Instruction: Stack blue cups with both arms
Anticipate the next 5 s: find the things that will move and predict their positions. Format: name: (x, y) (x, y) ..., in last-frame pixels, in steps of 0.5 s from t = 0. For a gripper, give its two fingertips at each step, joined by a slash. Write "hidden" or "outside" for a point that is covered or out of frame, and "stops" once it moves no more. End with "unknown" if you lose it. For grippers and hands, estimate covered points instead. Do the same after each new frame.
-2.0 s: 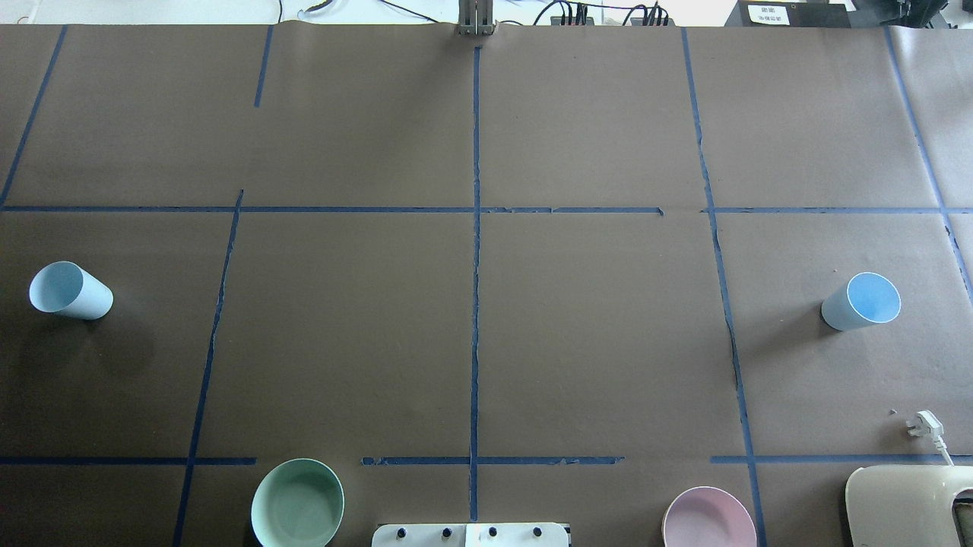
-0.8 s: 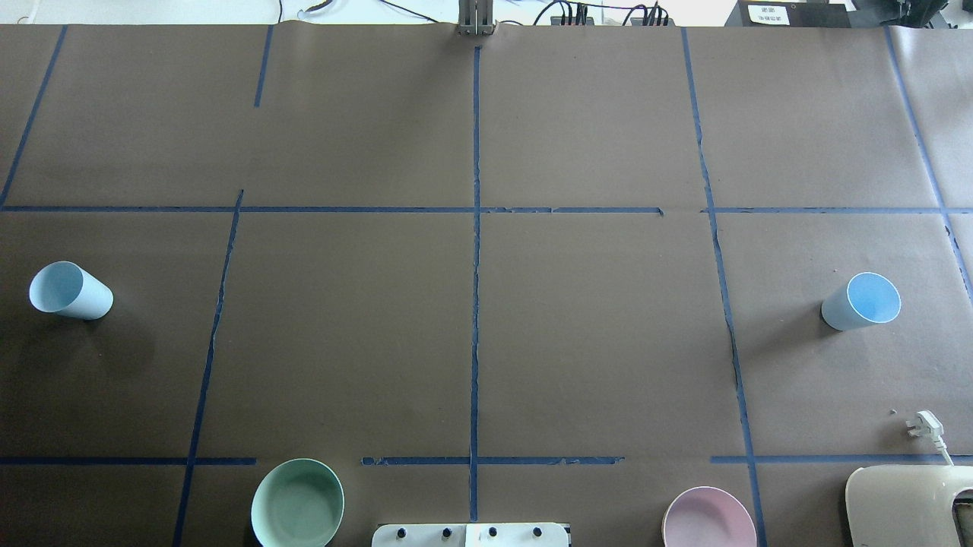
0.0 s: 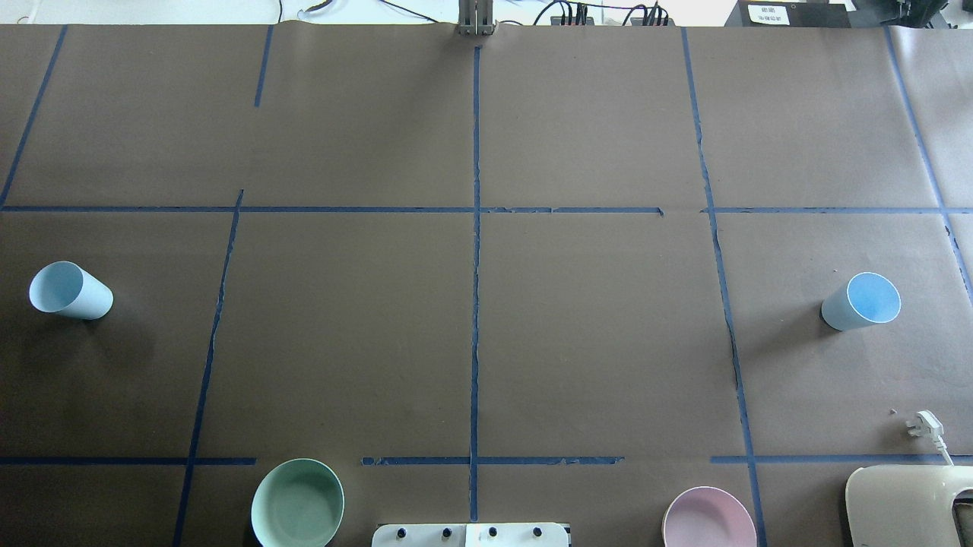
pale blue cup: (70, 290) (70, 290) (70, 290) (77, 289) (148, 243) (327, 211) (453, 232) (469, 238) (473, 241) stops
robot's left gripper: outside outside/(17, 289) (1, 288)/(58, 287) (32, 296)/(68, 296) (97, 261)/(99, 261) (304, 221)/(306, 220) (434, 240)/(436, 240) (447, 246)/(449, 245) (456, 251)/(458, 251) (450, 252)/(468, 250) (416, 228)/(473, 218)
robot's right gripper: outside outside outside outside outside outside outside outside outside outside (957, 228)/outside

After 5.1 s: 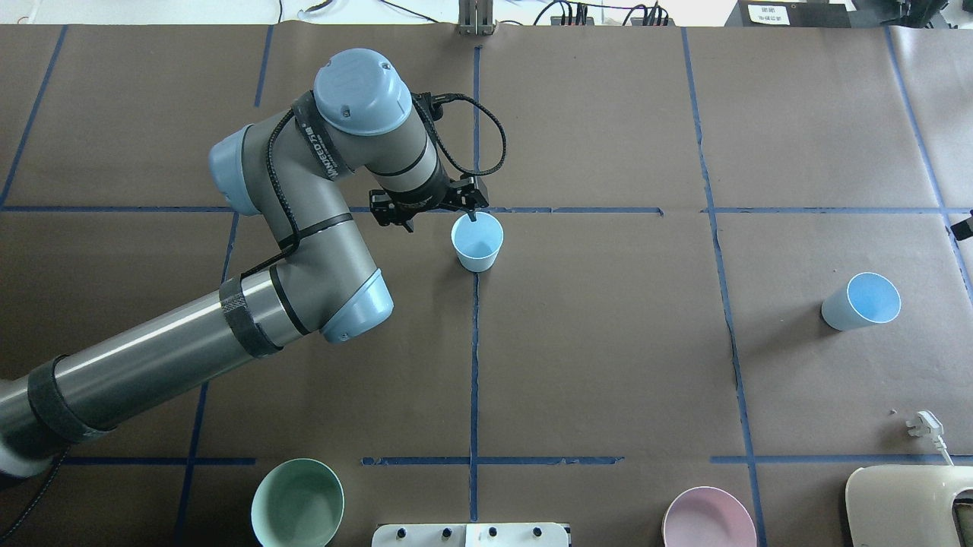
blue cup: (862, 301) (862, 301) (861, 301) (861, 301) (762, 260) (653, 216) (522, 208) (482, 218) (476, 222) (477, 229) (477, 237)
robot's left gripper: (414, 227)/(470, 217) (404, 226)/(460, 216) (403, 226)/(459, 216) (402, 224)/(458, 213) (351, 193)/(410, 179) (297, 195)/(356, 178) stops
robot's right gripper: (952, 237)/outside (890, 288)/(943, 284) (873, 304)/(925, 299) (870, 305)/(895, 302) (836, 273)/(838, 273) (672, 218)/(673, 218) (531, 210)/(533, 210) (503, 219)/(504, 219) (499, 226)/(501, 226) (499, 221)/(501, 221) (484, 221)/(507, 223)

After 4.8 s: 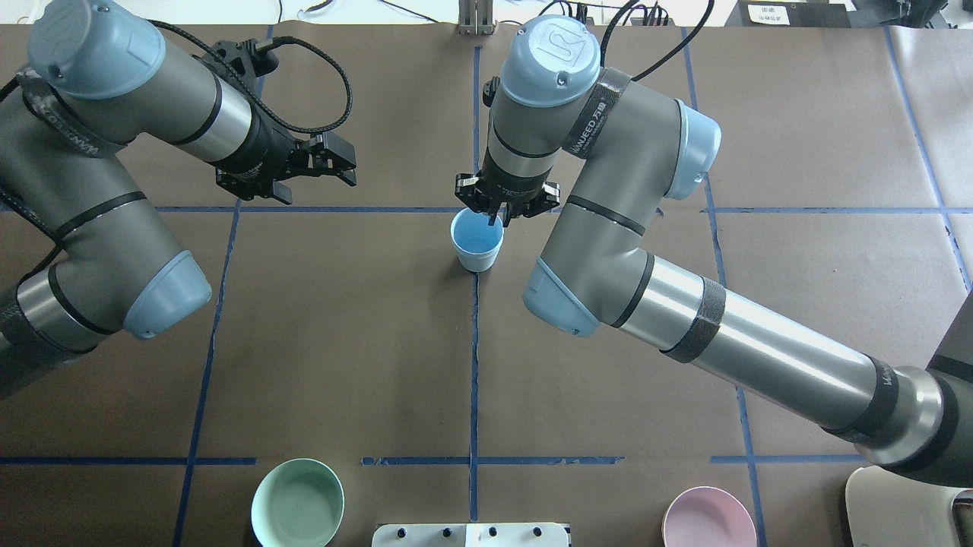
robot's left gripper: (293, 197)/(351, 181) (263, 200)/(321, 187) (75, 184)/(132, 187) outside outside outside outside outside outside outside outside
robot's right gripper: (493, 221)/(502, 221) (501, 202)/(547, 207) (709, 156)/(768, 156) (917, 155)/(970, 145) outside outside outside stops

